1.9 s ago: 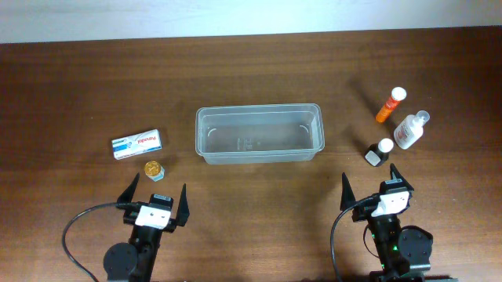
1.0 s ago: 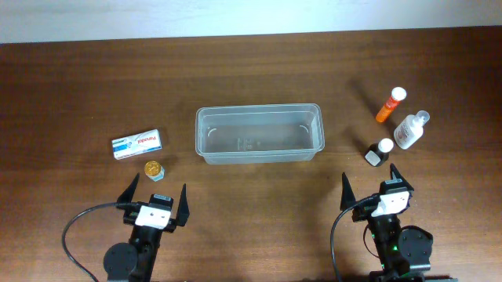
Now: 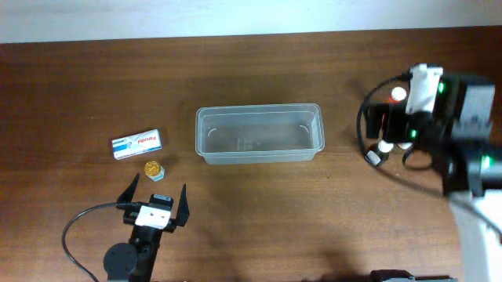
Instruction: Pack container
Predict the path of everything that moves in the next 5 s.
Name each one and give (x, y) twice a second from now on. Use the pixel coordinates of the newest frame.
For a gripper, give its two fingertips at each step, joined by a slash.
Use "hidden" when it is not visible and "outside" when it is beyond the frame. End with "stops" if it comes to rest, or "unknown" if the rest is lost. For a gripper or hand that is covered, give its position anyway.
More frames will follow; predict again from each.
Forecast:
white bottle with clear cap: (411, 130) (411, 130) (411, 130) (411, 130) (411, 130) (411, 130) (421, 124) (431, 117) (442, 110) (400, 86) (342, 91)
robot's right gripper: (365, 111)/(410, 109) (389, 122)/(431, 126) (401, 125)/(440, 128) (400, 120)/(434, 118) (401, 125)/(428, 124) (406, 126)/(429, 126) (403, 125)/(417, 125) (403, 127)/(410, 128) (439, 101)/(448, 103) (407, 72)/(416, 74) (330, 79)/(339, 78)

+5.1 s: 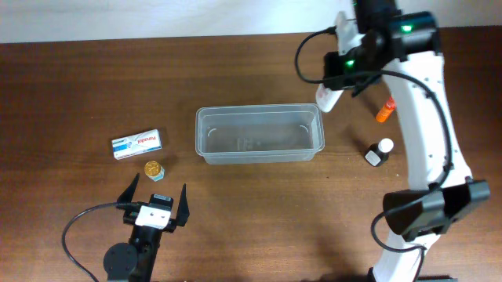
white bottle with clear cap: (331, 93) (313, 110) (304, 118) (304, 121) (305, 121) stops
robot's right gripper: (322, 84)/(331, 83) (305, 103)/(314, 102) (296, 111)/(304, 110) (296, 114)/(304, 113) (295, 115)/(307, 114) (294, 117)/(311, 115) (301, 90)/(328, 89) (368, 120)/(399, 124) (366, 139)/(393, 138) (367, 146)/(389, 142) (365, 149)/(383, 145)

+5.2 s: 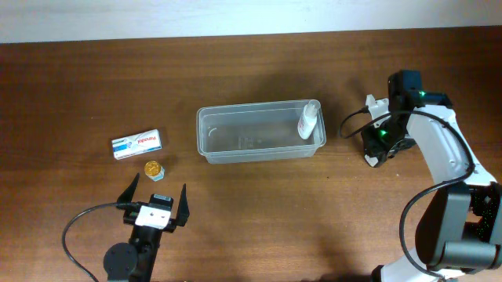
dark bottle with white cap: (379, 153) (378, 154) (377, 155) (365, 124) (324, 112) (304, 123) (306, 132) (306, 135) (306, 136) (285, 136) (267, 136)
robot's right gripper: (366, 151)/(383, 147) (368, 157)/(380, 154) (372, 154)/(376, 154) (371, 119)/(375, 118) (318, 113)/(322, 111) (300, 120)/(304, 119) (304, 131)/(308, 130) (303, 134)/(307, 133) (302, 134)/(310, 133) stops

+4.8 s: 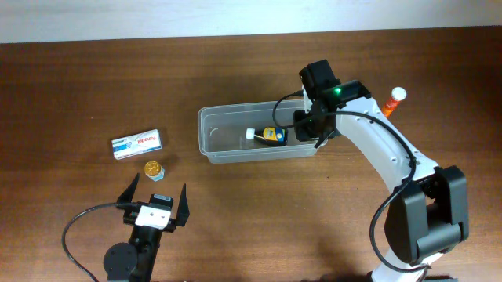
dark bottle with white cap: (267, 136) (267, 136) (267, 136) (267, 136) (267, 136) (268, 138) (270, 140) (271, 141) hidden hidden (287, 134)
robot's right gripper: (300, 134)/(312, 133) (297, 133)/(309, 132) (257, 130)/(268, 127) (246, 133)/(254, 130) (240, 134)/(245, 132) (241, 139)/(245, 138) (251, 146)/(256, 144) (261, 143)/(265, 141) (268, 138)/(273, 136) (270, 135)/(274, 133) (270, 124)/(275, 122)

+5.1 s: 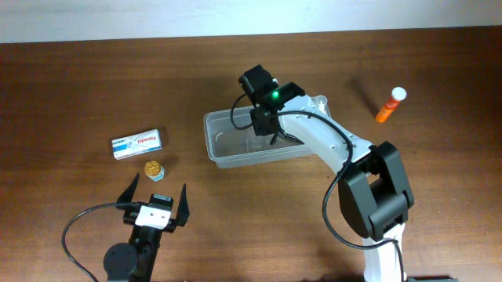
robot's right gripper: (271, 123)/(276, 122) (272, 118)/(277, 117) (272, 120)/(277, 119) (271, 121)/(277, 120) (267, 128)/(272, 127) (268, 136)/(274, 135) (280, 126)/(285, 126) (288, 127)/(293, 126) (290, 130)/(295, 130) (288, 118)/(295, 117) (298, 80)/(312, 80)

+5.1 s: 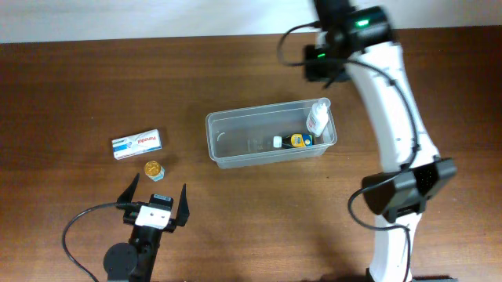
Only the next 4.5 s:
orange tube with white cap: hidden (391, 105) (391, 105) (391, 105) (391, 105) (392, 105) (392, 107) (398, 103) (361, 87) (334, 96)
robot's right gripper: (317, 74)/(331, 75) (395, 84)/(411, 89) (389, 87)/(411, 91) (381, 94)/(404, 97) (390, 95)/(409, 98) (389, 98)/(397, 100) (389, 103)/(395, 104) (395, 97)/(401, 98) (361, 75)/(367, 75) (325, 85)/(332, 84)

